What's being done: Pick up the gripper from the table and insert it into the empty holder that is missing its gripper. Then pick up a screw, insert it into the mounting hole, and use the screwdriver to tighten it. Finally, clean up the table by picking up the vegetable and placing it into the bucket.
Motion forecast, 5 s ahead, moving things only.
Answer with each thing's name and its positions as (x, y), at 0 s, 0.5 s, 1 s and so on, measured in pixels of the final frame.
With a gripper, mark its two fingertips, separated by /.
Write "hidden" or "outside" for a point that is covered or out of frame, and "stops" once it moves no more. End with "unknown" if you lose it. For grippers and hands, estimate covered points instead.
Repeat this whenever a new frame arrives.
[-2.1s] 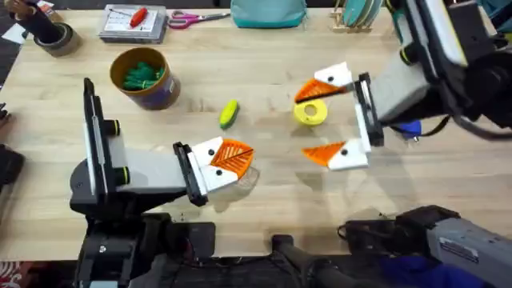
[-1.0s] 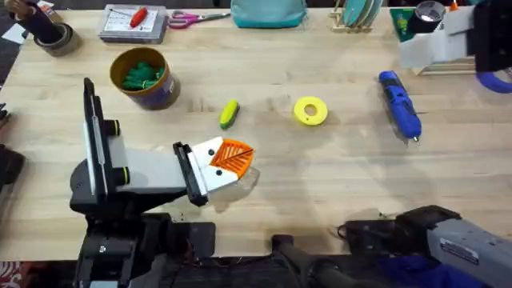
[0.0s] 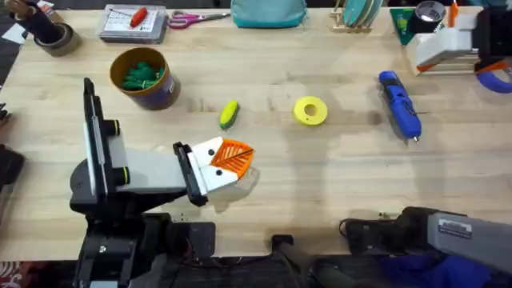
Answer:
blue electric screwdriver: (400, 105) (400, 105) (400, 105) (400, 105) (400, 104) (401, 101) (432, 57) hidden hidden hidden (242, 2)
robot's right gripper: (420, 68)/(473, 69) (398, 82)/(440, 80) (385, 90)/(419, 84) (378, 97)/(410, 91) (385, 98)/(397, 95) (392, 95)/(392, 95) (430, 31)/(430, 31) outside outside outside outside

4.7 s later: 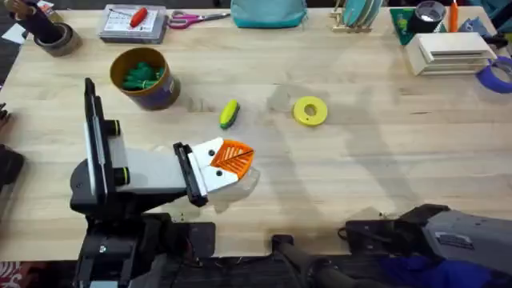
blue electric screwdriver: hidden (242, 2) (232, 14) (219, 34) (182, 48) (174, 49) (174, 53) (174, 58) (174, 63) (174, 69) (172, 73)
robot's right gripper: outside outside outside outside outside outside outside (142, 35)/(142, 35) (140, 56)/(140, 56) (148, 70)/(148, 70) (147, 79)/(147, 79)

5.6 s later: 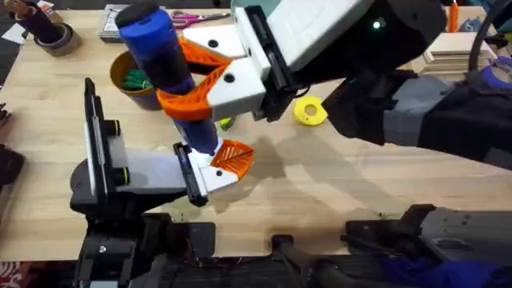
robot's right gripper: (149, 84)/(149, 84) (150, 86)/(150, 86) (153, 89)/(153, 89) (154, 90)/(154, 90) (154, 92)/(154, 92) (155, 94)/(155, 94) (155, 96)/(155, 96) (154, 94)/(154, 94) (154, 92)/(154, 92) (154, 92)/(154, 92) (152, 88)/(152, 88)

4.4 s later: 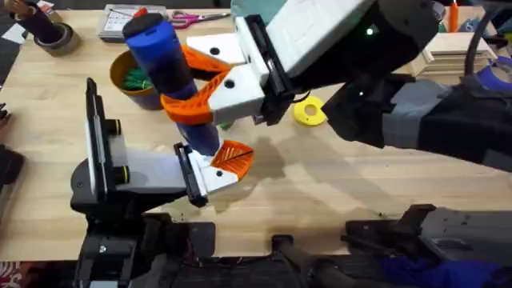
blue electric screwdriver: (174, 84) (173, 81) (166, 68) (159, 55) (158, 62) (161, 81) (164, 87) stops
robot's right gripper: (154, 92)/(154, 92) (152, 88)/(152, 88) (149, 92)/(149, 92) (123, 54)/(123, 54) (129, 66)/(129, 66) (143, 97)/(143, 97) (147, 101)/(147, 101) stops

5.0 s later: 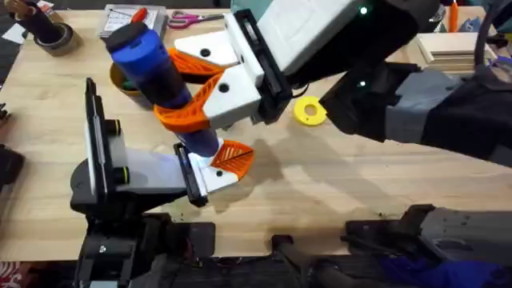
blue electric screwdriver: (164, 90) (164, 90) (164, 90) (165, 85) (184, 62) (266, 44) (348, 27) (369, 50) (375, 83) (380, 109) (381, 108)
robot's left gripper: (254, 153)/(254, 153) (254, 153)/(254, 153) (254, 153)/(254, 153) (254, 153)/(254, 153) (254, 153)/(254, 153) (254, 153)/(254, 153) (254, 153)/(254, 153) (253, 151)/(253, 151) (252, 150)/(252, 150) (252, 150)/(252, 150) (243, 130)/(263, 172)
robot's right gripper: (145, 100)/(145, 100) (146, 100)/(146, 100) (147, 101)/(147, 101) (147, 101)/(147, 101) (143, 49)/(143, 49) outside outside (367, 63)/(367, 63) (370, 105)/(370, 105) (361, 117)/(368, 88) (366, 88)/(392, 52)

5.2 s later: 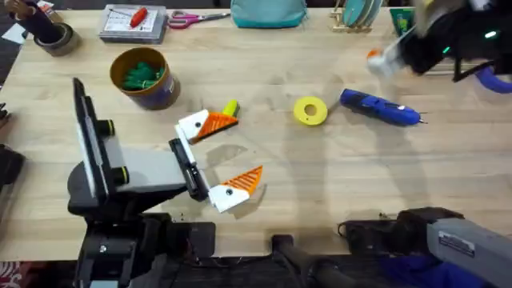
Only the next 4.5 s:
yellow-green toy corn: (229, 114) (229, 114) (229, 114) (229, 114) (229, 114) (229, 114) (227, 114) (223, 114) (180, 85) (126, 50)
robot's left gripper: (239, 124)/(262, 166) (212, 87)/(249, 124) (203, 62)/(240, 74) (176, 49)/(216, 53) (180, 78)/(221, 87) (215, 103)/(250, 112) (211, 113)/(243, 117) (227, 114)/(227, 114) (204, 75)/(204, 75) (125, 37)/(125, 37)
robot's right gripper: (373, 55)/(416, 22) (400, 23)/(459, 17) (386, 98)/(433, 98) (379, 112)/(425, 106) stops

